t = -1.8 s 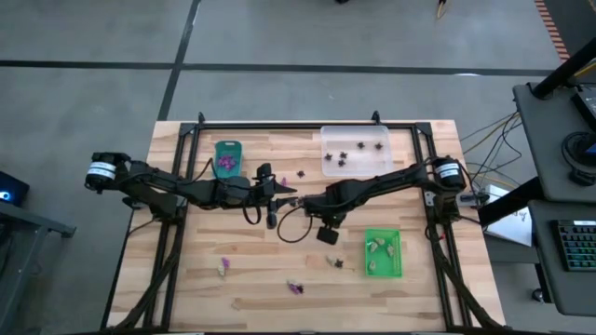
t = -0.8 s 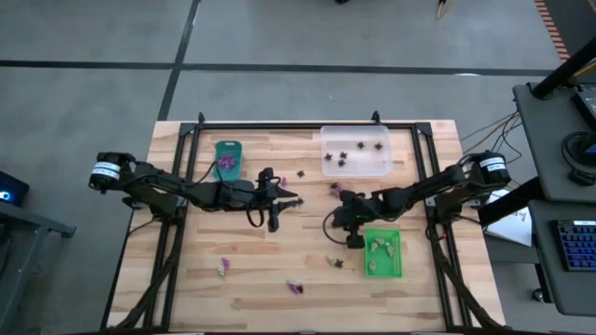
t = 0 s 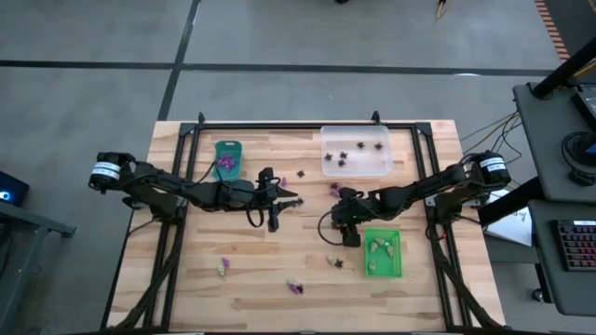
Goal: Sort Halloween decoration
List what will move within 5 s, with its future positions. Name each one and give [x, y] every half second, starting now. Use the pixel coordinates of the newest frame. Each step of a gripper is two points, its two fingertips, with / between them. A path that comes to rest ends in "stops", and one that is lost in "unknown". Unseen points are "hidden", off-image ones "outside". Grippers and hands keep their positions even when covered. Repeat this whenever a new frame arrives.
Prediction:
robot's left gripper: [298, 196]/[298, 201] [298, 196]/[298, 201] [298, 196]/[298, 201] [298, 196]/[298, 201] [298, 196]/[298, 201] [298, 196]/[298, 201] [298, 199]/[299, 204] [312, 209]/[313, 214] [322, 220]/[322, 224] stops
robot's right gripper: [332, 228]/[332, 217] [334, 232]/[333, 220] [334, 229]/[334, 224] [334, 227]/[334, 224] [333, 227]/[333, 224] [326, 225]/[326, 224] [337, 223]/[337, 223] [345, 226]/[345, 226] [333, 228]/[333, 228] stops

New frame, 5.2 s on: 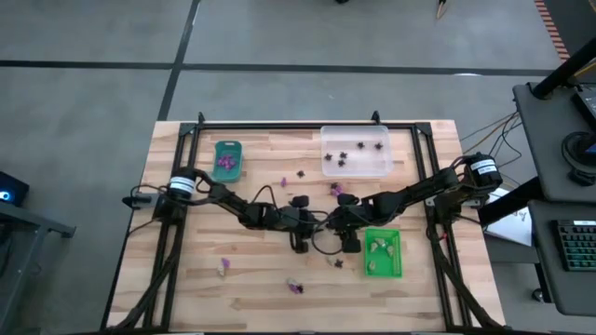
robot's left gripper: [323, 224]/[323, 228] [328, 226]/[328, 226] [328, 225]/[328, 225] [327, 226]/[327, 226] [327, 226]/[327, 226] [327, 226]/[327, 226] [327, 226]/[327, 226] [325, 225]/[325, 225] [311, 217]/[311, 217] [288, 206]/[288, 206] [292, 204]/[292, 204]
robot's right gripper: [334, 234]/[333, 223] [334, 233]/[334, 223] [331, 229]/[331, 219] [330, 228]/[330, 218] [330, 228]/[331, 218] [330, 232]/[330, 222] [332, 230]/[332, 223] [332, 228]/[332, 225] [327, 223]/[328, 221] [345, 214]/[345, 214] [341, 220]/[341, 220]

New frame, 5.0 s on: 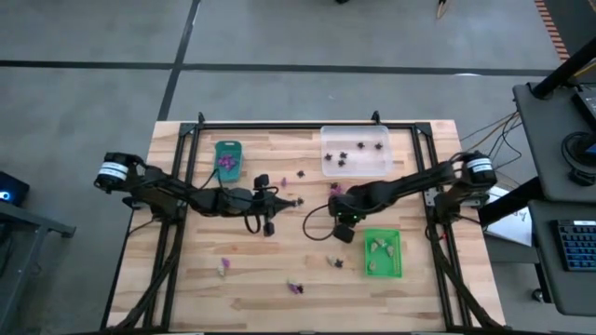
robot's left gripper: [292, 204]/[292, 204] [291, 203]/[291, 203] [290, 204]/[290, 204] [294, 208]/[294, 208] [312, 211]/[312, 212] [317, 211]/[320, 222] [318, 215]/[323, 230] [319, 215]/[324, 229] [319, 216]/[324, 227] stops
robot's right gripper: [341, 220]/[341, 220] [333, 222]/[333, 222] [320, 218]/[320, 218] [331, 221]/[331, 221] [335, 205]/[335, 205] stops

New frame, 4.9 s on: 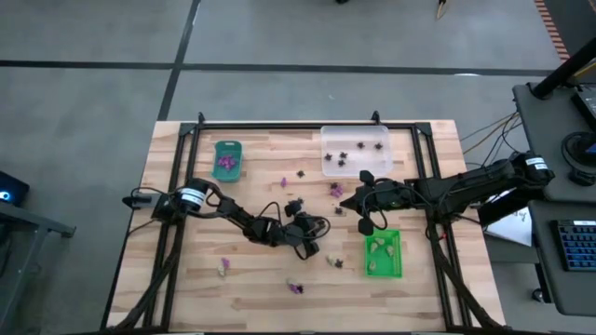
robot's left gripper: [320, 217]/[323, 223] [320, 217]/[323, 223] [321, 219]/[323, 222] [321, 218]/[323, 222] [324, 214]/[326, 218] [329, 186]/[330, 190] [334, 158]/[335, 162] [337, 147]/[339, 150] [341, 145]/[342, 148] [339, 141]/[343, 148] [338, 137]/[342, 146]

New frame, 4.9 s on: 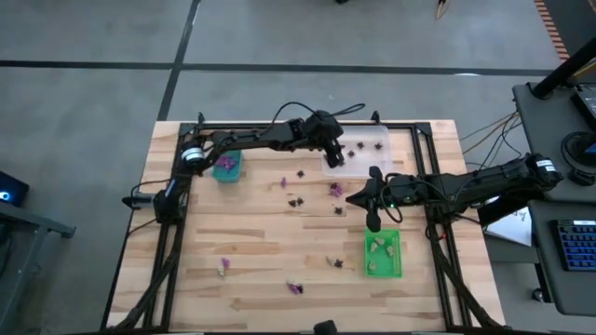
robot's left gripper: [338, 137]/[343, 146] [325, 153]/[328, 163] [286, 174]/[291, 183] [273, 174]/[281, 180] [281, 175]/[287, 180] [278, 174]/[287, 181] [277, 174]/[287, 181] [280, 177]/[286, 182] [283, 179]/[284, 180] [270, 167]/[271, 168] [233, 156]/[234, 156]

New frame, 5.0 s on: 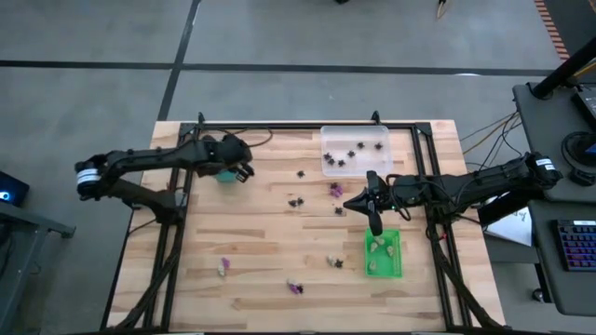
robot's left gripper: [233, 156]/[234, 156] [226, 157]/[227, 157] [231, 156]/[232, 156] [233, 157]/[234, 158] [231, 155]/[236, 158] [231, 146]/[237, 150] [255, 160]/[260, 166] [265, 196]/[268, 203] [264, 216]/[266, 224] [265, 225]/[267, 233] [265, 224]/[267, 231]
robot's right gripper: [343, 205]/[343, 205] [338, 203]/[338, 203] [330, 210]/[330, 210] [329, 213]/[329, 213] [329, 213]/[329, 213] [327, 214]/[327, 214] [331, 220]/[331, 220] [336, 248]/[336, 248] [330, 265]/[330, 265] [332, 264]/[334, 260] [328, 263]/[333, 255]

